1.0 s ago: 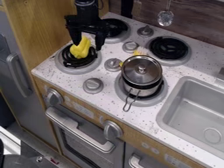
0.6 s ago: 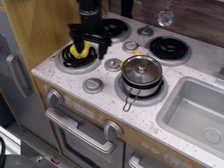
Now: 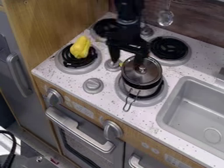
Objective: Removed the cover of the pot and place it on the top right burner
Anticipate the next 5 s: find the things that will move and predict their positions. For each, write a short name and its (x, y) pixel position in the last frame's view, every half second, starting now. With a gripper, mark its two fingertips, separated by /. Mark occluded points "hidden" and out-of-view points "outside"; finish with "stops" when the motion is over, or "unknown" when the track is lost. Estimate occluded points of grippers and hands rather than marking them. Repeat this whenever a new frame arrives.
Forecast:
round metal pot lid: (142, 70) (142, 70) (145, 70) (146, 70) (146, 70) (146, 70) (146, 70) (143, 70) (139, 70) (147, 66) (161, 59)
black robot gripper: (115, 62)/(137, 67) (129, 65)/(150, 72) (135, 70)/(149, 74) (138, 72)/(151, 73) (139, 70)/(154, 71) (142, 64)/(157, 67) (142, 67)/(160, 72) (135, 69)/(153, 74) (132, 70)/(145, 72) (143, 67)/(150, 68) (156, 60)/(163, 62)

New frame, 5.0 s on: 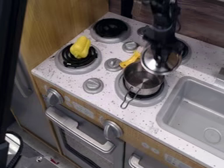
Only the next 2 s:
round metal pot lid: (161, 59) (167, 49) (169, 49) (171, 49) (172, 48)
black robot gripper: (156, 60)/(163, 62) (164, 50)/(170, 52) (167, 49)/(172, 52) (159, 47)/(172, 52) (152, 44)/(172, 53)

